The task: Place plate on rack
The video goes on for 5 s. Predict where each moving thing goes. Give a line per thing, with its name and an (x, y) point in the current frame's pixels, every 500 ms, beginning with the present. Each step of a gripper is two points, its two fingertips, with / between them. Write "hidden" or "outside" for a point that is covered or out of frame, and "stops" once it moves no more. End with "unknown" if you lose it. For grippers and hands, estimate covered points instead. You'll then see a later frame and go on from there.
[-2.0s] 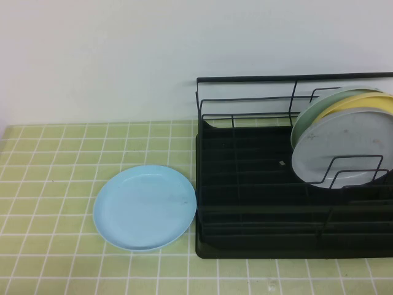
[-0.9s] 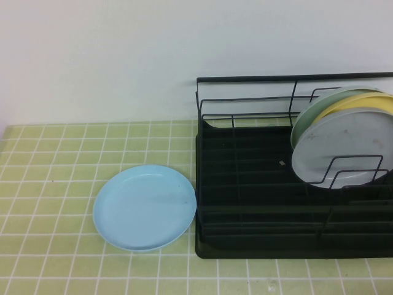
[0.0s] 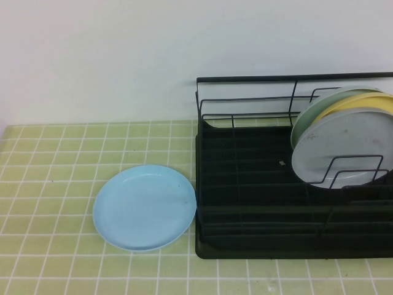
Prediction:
left gripper: outside outside outside (64, 162)/(64, 176) (74, 146)/(76, 165) (89, 161)/(90, 181) (103, 176)/(104, 197) (110, 183)/(109, 204) (110, 183)/(108, 204) (115, 185)/(111, 205) (118, 188)/(113, 207)

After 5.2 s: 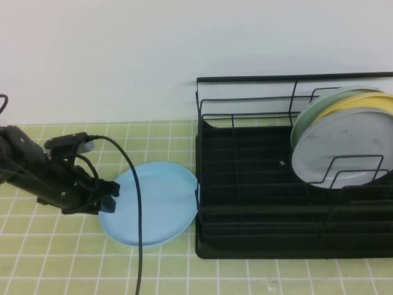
light blue plate: (149, 204) (144, 205) (137, 204) (130, 202) (150, 146) (178, 77) (243, 103) (296, 107) (298, 100) (299, 98) (298, 95)
left gripper: (119, 188)/(114, 207) (114, 190)/(106, 206) (107, 178)/(98, 192) (99, 166)/(89, 178) (89, 98)/(79, 109) (79, 16)/(68, 26) (157, 0)/(144, 11) (198, 0)/(187, 10) (188, 0)/(177, 9) (184, 0)/(174, 9) (182, 0)/(172, 9)

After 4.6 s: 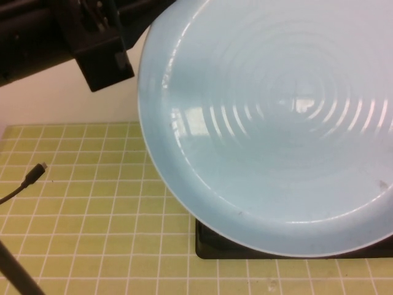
light blue plate: (299, 93) (297, 95) (286, 117) (347, 76) (373, 87) (381, 112) (380, 118) (377, 118) (375, 117) (368, 130) (354, 147)
left gripper: (181, 0)/(171, 9) (183, 0)/(172, 9) (237, 1)/(224, 12) outside outside outside outside outside outside outside outside
right gripper: outside outside outside outside outside outside outside outside outside (385, 79)/(385, 87) (368, 98)/(367, 106)

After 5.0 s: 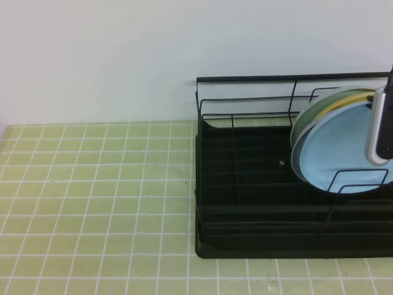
light blue plate: (354, 147) (347, 154) (348, 153) (348, 152) (373, 144) (364, 149) (355, 154) (349, 157) stops
right gripper: (368, 98)/(367, 106) (364, 112)/(362, 119) (375, 123)/(374, 132) (386, 133)/(387, 151) outside outside outside (364, 146)/(375, 177) (362, 145)/(375, 176) outside outside

